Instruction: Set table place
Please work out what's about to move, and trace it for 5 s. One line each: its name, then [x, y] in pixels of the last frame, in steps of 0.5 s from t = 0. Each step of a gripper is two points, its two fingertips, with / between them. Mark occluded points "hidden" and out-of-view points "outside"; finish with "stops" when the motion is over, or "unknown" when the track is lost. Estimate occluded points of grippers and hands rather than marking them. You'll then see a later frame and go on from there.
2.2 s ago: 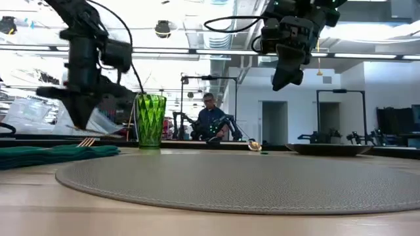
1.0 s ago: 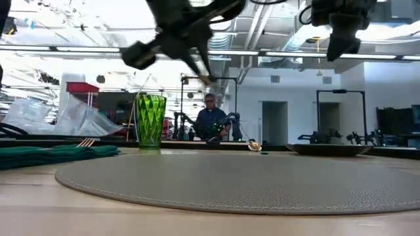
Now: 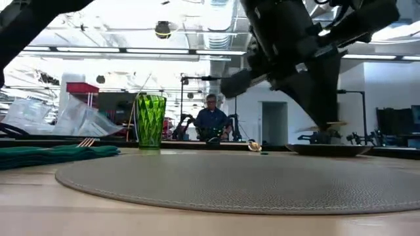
gold table knife: [323, 126] [311, 142] [318, 150] [325, 159] [331, 167] stops
left gripper: [323, 130]/[331, 127] [312, 146]/[322, 141] [320, 152]/[332, 147] [328, 159]/[342, 152] [334, 165]/[350, 157] outside outside [152, 8]/[157, 2] [150, 18]/[153, 11] stops
right gripper: [339, 52]/[343, 51] [339, 52]/[343, 51] [336, 54]/[341, 53] [333, 56]/[338, 55] [324, 59]/[329, 59] [288, 68]/[292, 69] [258, 90]/[263, 93] [243, 124]/[249, 126] [248, 126]/[254, 128] [251, 137]/[259, 139] [252, 140]/[260, 143]

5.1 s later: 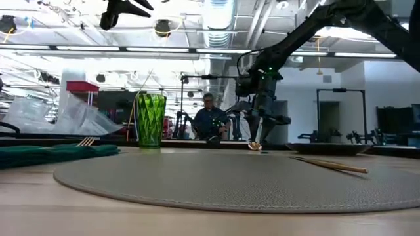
gold spoon with green handle: [257, 148] [259, 148] [265, 148] [272, 147] [277, 148] [281, 151] [283, 151] [284, 151] [278, 150] [271, 150] [271, 150]
left gripper: [151, 16]/[154, 10] [151, 17]/[154, 10] [151, 18]/[154, 12] [150, 20]/[153, 13] [149, 24]/[152, 18] [146, 31]/[149, 26] [146, 44]/[150, 39] [149, 60]/[154, 54] [152, 64]/[157, 58] stops
right gripper: [253, 141]/[261, 144] [255, 143]/[264, 143] [261, 129]/[268, 129] [267, 114]/[272, 114] [270, 113]/[275, 113] [268, 138]/[274, 138] [265, 137]/[273, 138] [267, 134]/[273, 135] [261, 141]/[265, 141] [252, 131]/[256, 131] [253, 131]/[257, 130]

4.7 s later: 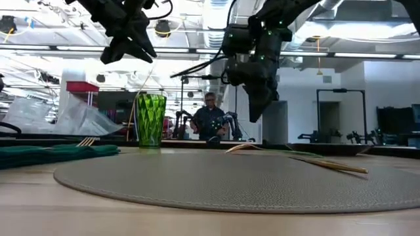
gold spoon with green handle: [271, 150] [271, 150] [273, 150] [274, 149] [274, 149] [274, 147] [274, 120] [294, 83] [346, 123] [352, 135] [343, 130]
left gripper: [152, 62]/[157, 56] [152, 62]/[157, 56] [152, 63]/[157, 57] [153, 63]/[157, 57] [153, 64]/[157, 58] [153, 65]/[157, 59] [152, 65]/[157, 59] [153, 64]/[157, 58] [161, 56]/[165, 50] [164, 54]/[168, 48] [165, 54]/[169, 48]
right gripper: [251, 122]/[255, 122] [254, 138]/[258, 138] [253, 135]/[257, 135] [254, 134]/[258, 133] [262, 140]/[266, 139] [271, 146]/[276, 146] [271, 123]/[275, 122] [284, 90]/[288, 91] [329, 130]/[334, 131] [333, 140]/[338, 143] [325, 139]/[333, 144]

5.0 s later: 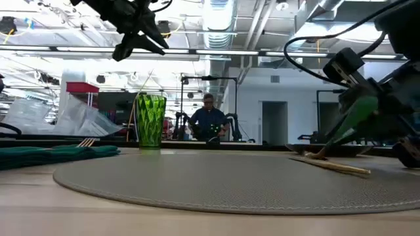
gold table knife: [333, 167] [333, 167] [335, 166] [345, 163] [346, 163] [341, 164] [337, 165] stops
gold spoon with green handle: [343, 130] [304, 159] [305, 159] [314, 157] [317, 157] [312, 157] [308, 157] [308, 157] [308, 157] [308, 157] [316, 158]
round gray placemat: [245, 181] [245, 181] [250, 180] [280, 176] [279, 177] [271, 178] [265, 178] stops
left gripper: [165, 54]/[169, 48] [165, 54]/[169, 48] [177, 81]/[182, 75] [186, 73]/[190, 66] [182, 88]/[188, 83] [189, 91]/[193, 87] [194, 92]/[198, 89] stops
right gripper: [325, 139]/[333, 144] [324, 138]/[340, 147] [339, 151]/[349, 162] [317, 136]/[325, 140] [364, 159]/[371, 162] [342, 145]/[348, 146] [325, 133]/[331, 132] [316, 140]/[324, 142] [316, 148]/[325, 151] [314, 149]/[324, 153] [312, 146]/[320, 150]

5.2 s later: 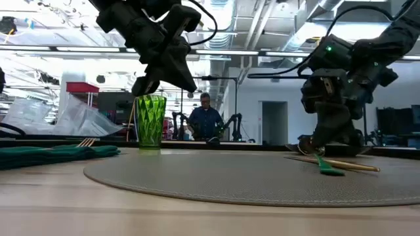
gold spoon with green handle: [320, 159] [337, 123] [374, 146] [358, 153] [358, 155] [358, 155] [358, 157] [358, 162] stops
dark shallow plate: [329, 149] [329, 149] [329, 149] [329, 149] [329, 149] [329, 149] [329, 149] [329, 149] [329, 149] [316, 149] [285, 148]
left gripper: [193, 92]/[196, 88] [193, 92]/[196, 88] [192, 93]/[196, 89] [192, 94]/[196, 89] [192, 94]/[195, 90] [192, 94]/[195, 90] [192, 94]/[195, 90] [192, 94]/[195, 90] [213, 73]/[216, 70] [209, 80]/[213, 77] [207, 83]/[209, 80]
right gripper: [311, 145]/[318, 149] [318, 120]/[324, 123] [343, 131]/[348, 132] [322, 136]/[327, 138] [317, 139]/[323, 140] [316, 139]/[322, 140] [315, 140]/[322, 141] [310, 142]/[325, 144] [318, 134]/[326, 131] [315, 142]/[327, 139] [294, 144]/[300, 143]

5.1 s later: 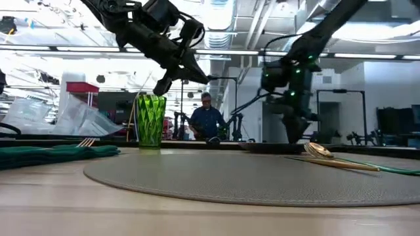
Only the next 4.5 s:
dark shallow plate: [278, 148] [264, 147] [264, 147] [254, 147] [243, 147] stops
left gripper: [206, 84]/[209, 81] [205, 86]/[208, 82] [205, 86]/[208, 82] [204, 88]/[206, 84] [197, 96]/[200, 91] [189, 107]/[194, 101] [185, 114]/[193, 105] [201, 131]/[207, 124] [200, 140]/[207, 136] [179, 140]/[188, 136]
right gripper: [290, 144]/[294, 144] [261, 144]/[264, 143] [271, 136]/[275, 136] [263, 143]/[268, 143] [255, 137]/[259, 137] [267, 129]/[272, 131] [269, 132]/[278, 138] [266, 135]/[275, 142] [264, 138]/[273, 144] [261, 141]/[270, 147]

